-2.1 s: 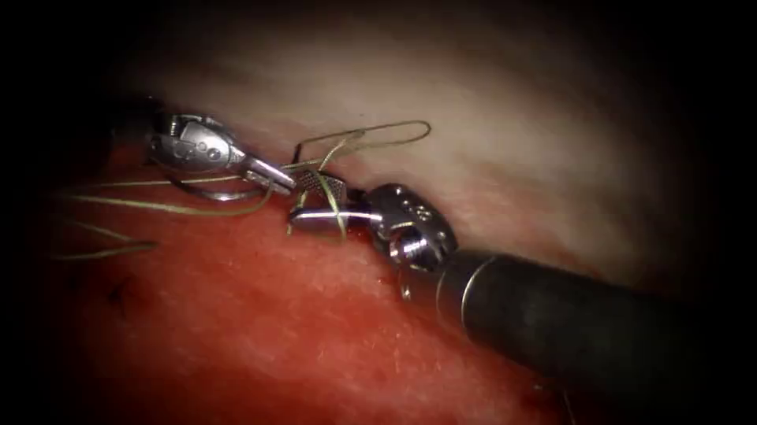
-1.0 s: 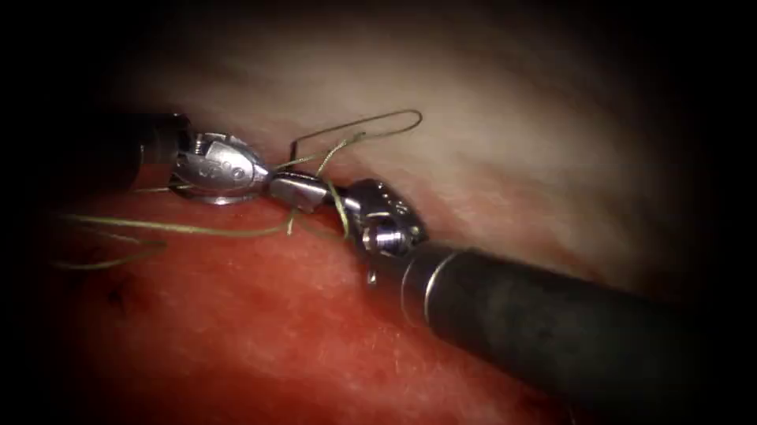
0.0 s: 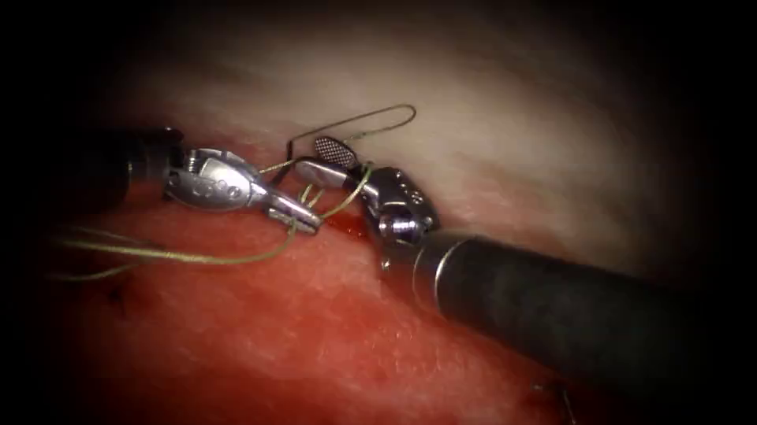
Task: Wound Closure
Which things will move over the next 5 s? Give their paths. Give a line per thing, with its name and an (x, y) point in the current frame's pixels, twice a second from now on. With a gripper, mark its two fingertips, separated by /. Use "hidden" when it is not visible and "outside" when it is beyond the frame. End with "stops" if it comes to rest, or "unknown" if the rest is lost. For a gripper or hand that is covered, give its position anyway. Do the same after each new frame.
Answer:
green suture thread: (213, 209) (213, 209) (213, 209) (213, 209) (213, 207) (213, 184) (220, 176) (238, 170) (245, 169) stops
short green thread offcut: (347, 145) (348, 149) (349, 146) (344, 145) (339, 142) (336, 174) (322, 207) (314, 227) (303, 247) (296, 237) (295, 240)
left gripper: (321, 222)/(316, 233) (328, 221)/(323, 231) (328, 220)/(323, 230) (322, 221)/(317, 231) (317, 217)/(312, 228) (273, 157)/(267, 166) (288, 86)/(283, 96) (295, 19)/(291, 30) (304, 2)/(299, 13) (318, 0)/(315, 8) (320, 1)/(316, 11)
right gripper: (316, 141)/(296, 166) (341, 150)/(323, 165) (345, 152)/(330, 168) (331, 142)/(315, 155) (324, 135)/(319, 142) (318, 166)/(313, 176) (303, 203)/(298, 213) (300, 233)/(297, 243) (289, 253)/(285, 263) (280, 242)/(275, 252) (278, 246)/(274, 255)

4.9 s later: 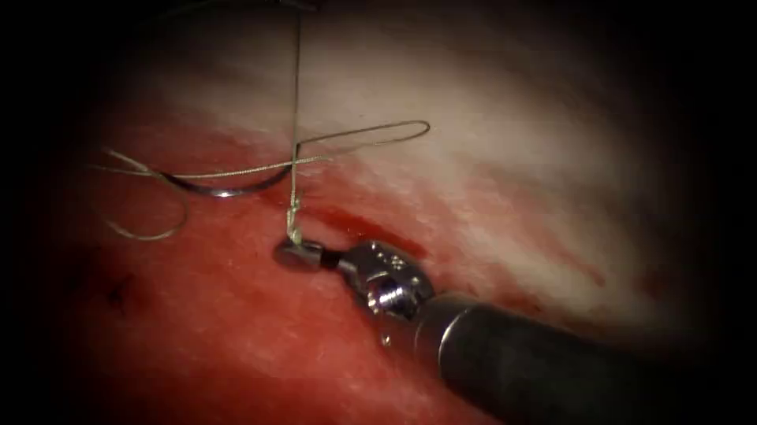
short green thread offcut: (296, 238) (293, 244) (291, 250) (278, 267) (283, 262) (283, 269) (284, 274) stops
left gripper: (319, 1)/(316, 11) (322, 2)/(318, 12) (324, 2)/(319, 13) outside (270, 6)/(266, 18) (278, 2)/(273, 13) (274, 6)/(270, 18) (279, 11)/(276, 22) (290, 10)/(287, 22) (295, 12)/(291, 25) outside
right gripper: (278, 244)/(274, 254) (276, 252)/(273, 261) (274, 260)/(271, 269) (261, 292)/(257, 338) (277, 282)/(274, 336) (297, 221)/(297, 275) (293, 172)/(289, 221) (254, 150)/(246, 196) (244, 153)/(237, 201) (231, 162)/(227, 187) (258, 156)/(253, 193)

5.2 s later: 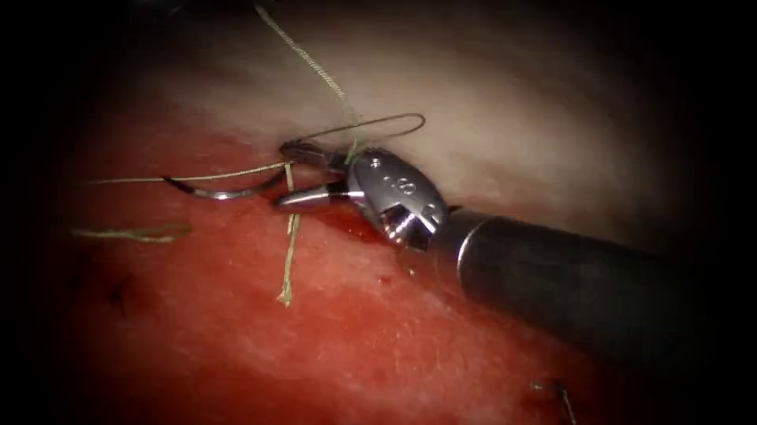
green suture thread: (241, 170) (238, 171) (234, 172) (234, 172) (239, 170) (244, 172) (248, 174) (261, 207) (272, 237) (278, 251) (279, 247)
left gripper: outside outside (263, 0)/(273, 41) (246, 29)/(246, 105) (260, 86)/(248, 163) (287, 156)/(271, 215) (315, 227)/(293, 268) (312, 236)/(289, 276) (310, 255)/(287, 293) (306, 271)/(295, 293) (299, 270)/(294, 282)
right gripper: (280, 148)/(273, 204) (332, 169)/(328, 226) (384, 191)/(383, 247) (388, 194)/(386, 248) (392, 196)/(389, 250) (393, 197)/(391, 251) (395, 197)/(393, 251) (393, 197)/(390, 251) (392, 197)/(389, 251) (389, 204)/(385, 257) (355, 215)/(352, 272)

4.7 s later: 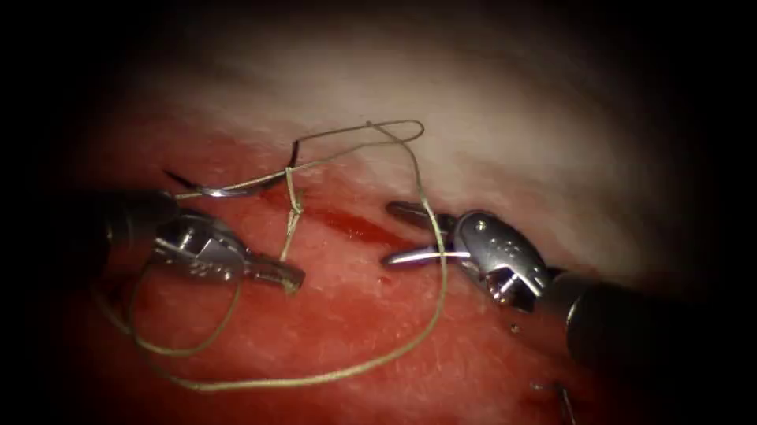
green suture thread: (280, 254) (279, 243) (278, 236) (277, 232) (273, 225) (271, 221) (267, 220) (263, 220) stops
short green thread offcut: (287, 269) (278, 263) (272, 260) (273, 260) (274, 261) (276, 262) (279, 263) (283, 263) (266, 238) (222, 165) (210, 74)
left gripper: (304, 275)/(299, 287) (295, 267)/(290, 279) (290, 262)/(285, 275) (290, 262)/(286, 273) (292, 261)/(287, 273) (295, 261)/(290, 273) (298, 263)/(293, 275) (301, 265)/(296, 276) (285, 242)/(280, 255) (244, 171)/(239, 183) (234, 76)/(230, 87)
right gripper: (387, 208)/(382, 261) (334, 220)/(333, 279) (293, 218)/(294, 279) (266, 203)/(268, 261) (238, 204)/(245, 256) (220, 208)/(231, 256) (228, 216)/(235, 253) (235, 225)/(240, 249) (267, 225)/(267, 257) (337, 221)/(331, 284) (399, 248)/(392, 315)

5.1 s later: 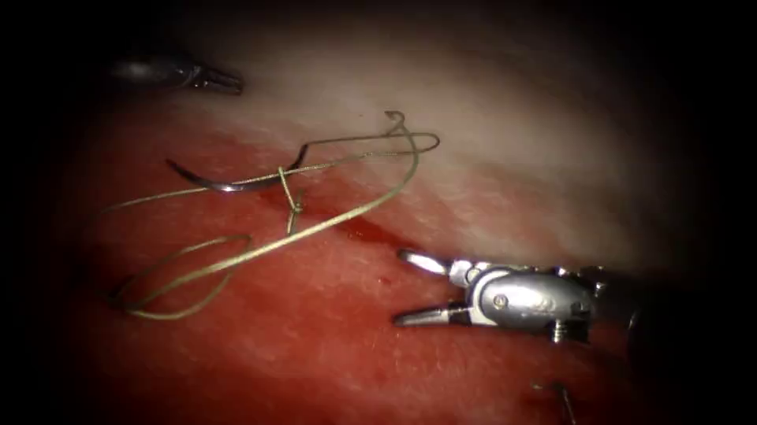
curved suture needle: (245, 185) (245, 184) (245, 184) (245, 184) (249, 183) (246, 185) (238, 192) (262, 190) (267, 157) (273, 148) (311, 181)
green suture thread: (261, 217) (260, 210) (260, 210) (260, 210) (258, 198) (253, 185) (246, 184) (235, 192) (233, 181) (225, 187) (258, 213)
short green thread offcut: (221, 80) (259, 96) (259, 93) (265, 90) stops
left gripper: (244, 81)/(240, 92) (266, 68)/(261, 113) (202, 58)/(190, 122) (204, 92)/(189, 161) (208, 129)/(198, 180) (211, 154)/(208, 185) (211, 160)/(207, 192) (212, 174)/(206, 197) (218, 176)/(213, 188) (219, 172)/(215, 186) (252, 209)/(249, 224)
right gripper: (397, 254)/(394, 320) (399, 246)/(389, 313) (406, 242)/(396, 309) (416, 225)/(408, 292) (420, 219)/(413, 286) (419, 221)/(412, 288) (417, 224)/(410, 290) (414, 226)/(407, 292) (413, 227)/(406, 294) (415, 218)/(406, 282) (425, 173)/(409, 228)

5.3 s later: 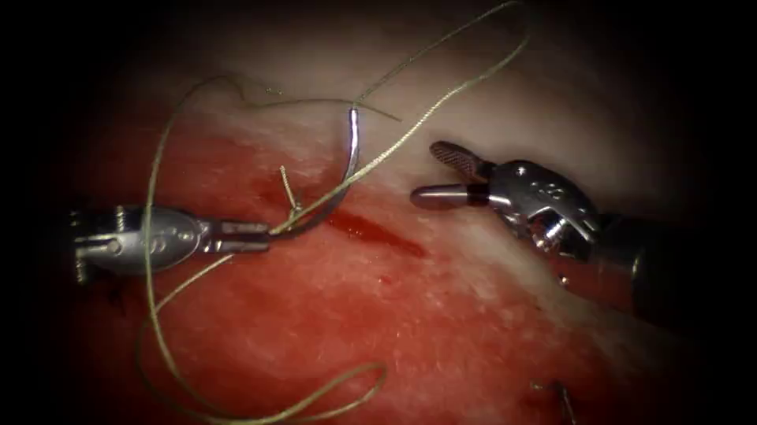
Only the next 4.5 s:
curved suture needle: (334, 201) (352, 212) (358, 216) (358, 215) (364, 232) (381, 253) (396, 262) (392, 251) (387, 240) (384, 234)
green suture thread: (278, 228) (295, 237) (301, 240) (303, 238) (312, 248) (334, 262) (359, 272) (369, 278) (380, 284) (386, 288)
left gripper: (271, 230)/(270, 247) (286, 238)/(284, 255) (291, 242)/(290, 257) (291, 240)/(290, 256) (267, 217)/(259, 287) (255, 200)/(242, 301) (262, 195)/(248, 288) (270, 177)/(257, 273) (278, 159)/(266, 259) (283, 149)/(271, 250)
right gripper: (432, 146)/(410, 196) (418, 108)/(396, 153) (392, 119)/(374, 159) (361, 154)/(352, 177) (365, 181)/(360, 195) (389, 194)/(387, 209) (408, 201)/(407, 218) (413, 201)/(415, 223) (419, 202)/(422, 228) (422, 202)/(427, 231)

